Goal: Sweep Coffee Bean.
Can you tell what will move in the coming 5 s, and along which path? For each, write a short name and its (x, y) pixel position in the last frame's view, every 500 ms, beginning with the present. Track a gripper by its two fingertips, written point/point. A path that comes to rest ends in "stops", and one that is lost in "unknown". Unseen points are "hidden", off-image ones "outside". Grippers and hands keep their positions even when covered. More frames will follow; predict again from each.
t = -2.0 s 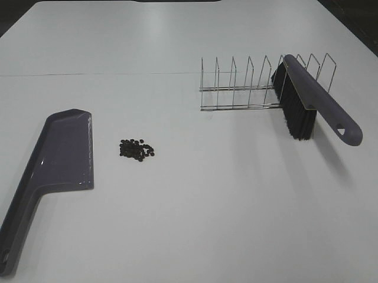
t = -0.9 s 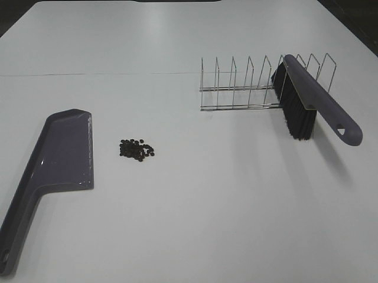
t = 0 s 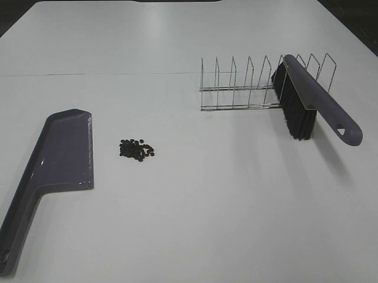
left gripper: outside outside outside outside outside outside outside outside (1, 202)/(21, 201) (2, 210)/(49, 209) (2, 215)/(40, 214)

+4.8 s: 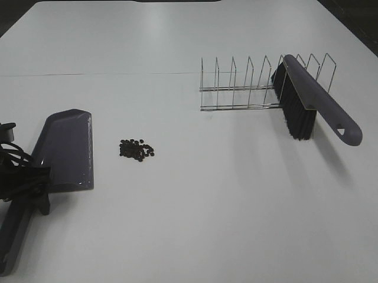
gray dustpan: (52, 173) (45, 172) (38, 162) (28, 134) (22, 129) (25, 135) (29, 140) (30, 143) (33, 148) (39, 158) (45, 153)
left gripper: (1, 215)/(45, 213) (3, 215)/(33, 214) (4, 206)/(20, 206) (0, 179)/(8, 179) (0, 175)/(2, 176) (0, 174)/(1, 178) (0, 171)/(0, 179) (0, 170)/(0, 180) (0, 172)/(0, 183) (0, 178)/(2, 190) (0, 175)/(8, 186)
right gripper: outside outside outside outside outside outside outside outside (336, 66)/(368, 58) (306, 58)/(342, 51) (296, 89)/(328, 83)

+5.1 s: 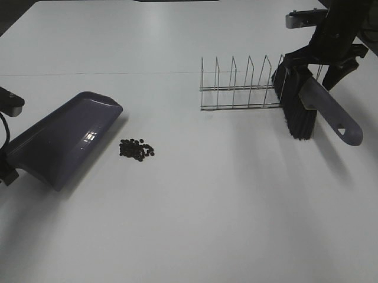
gray dustpan: (45, 152) (47, 151) (47, 150) (46, 153) (60, 158) (66, 161) (68, 161) (70, 162) (71, 163) (69, 162) (66, 162)
gray brush with black bristles: (311, 100) (314, 99) (323, 74) (333, 65) (307, 103) (262, 122) (213, 133) (163, 142) (117, 150) (126, 110) (160, 63)
pile of coffee beans: (136, 150) (136, 150) (136, 150) (136, 150) (136, 150) (136, 150) (124, 152) (110, 155) (90, 158) (74, 159) (71, 158)
left gripper: (0, 175)/(9, 185) (0, 173)/(11, 184) (0, 173)/(12, 183) (0, 175)/(10, 185) (7, 181)/(18, 192) (11, 185)/(22, 196) (13, 187)/(24, 199) (14, 190)/(26, 202) (16, 192)/(28, 205) (15, 194)/(29, 205) (14, 199)/(30, 206)
right gripper: (295, 94)/(326, 89) (302, 99)/(318, 93) (309, 77)/(326, 70) (318, 67)/(336, 60) (289, 105)/(307, 98) (244, 125)/(260, 117) (196, 134)/(212, 127) (148, 142)/(166, 136) (103, 148)/(122, 143) (112, 107)/(131, 102) (145, 63)/(165, 56)

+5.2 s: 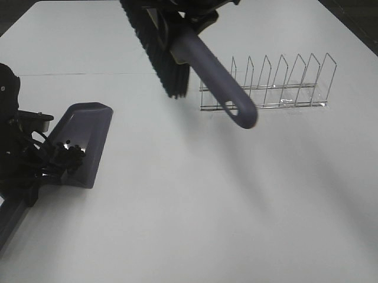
gray dustpan: (64, 162) (63, 162) (63, 162) (63, 162) (63, 162) (64, 163) (67, 159) (84, 132) (100, 137) (103, 137) (106, 137)
gray brush with black bristles: (182, 48) (309, 95) (346, 115) (331, 114) (314, 102) (304, 94) stops
pile of coffee beans: (68, 156) (68, 156) (68, 156) (68, 156) (69, 156) (71, 156) (74, 152) (92, 127) (106, 133) (109, 133) (112, 133)
left gripper: (14, 201)/(31, 206) (14, 202)/(31, 206) (14, 202)/(31, 206) (14, 202)/(32, 206) (16, 202)/(34, 207) (18, 202)/(36, 207) (22, 198)/(41, 201) (44, 167)/(65, 170) (62, 170)/(84, 173) (51, 152)/(83, 154) (41, 135)/(83, 136)
right gripper: (164, 50)/(185, 42) (291, 99)/(313, 90) (334, 120)/(354, 111) (319, 116)/(337, 110) (301, 101)/(319, 96) (290, 88)/(316, 84) (285, 76)/(327, 72) (304, 50)/(352, 46) (357, 83)/(377, 79) outside outside

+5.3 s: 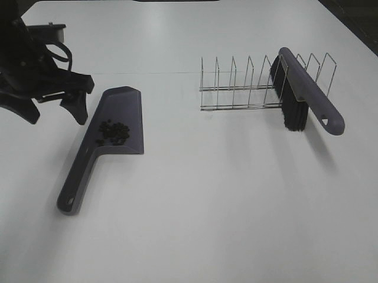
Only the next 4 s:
left gripper: (34, 123)/(82, 124) (0, 103)/(17, 103) outside outside outside outside outside outside outside

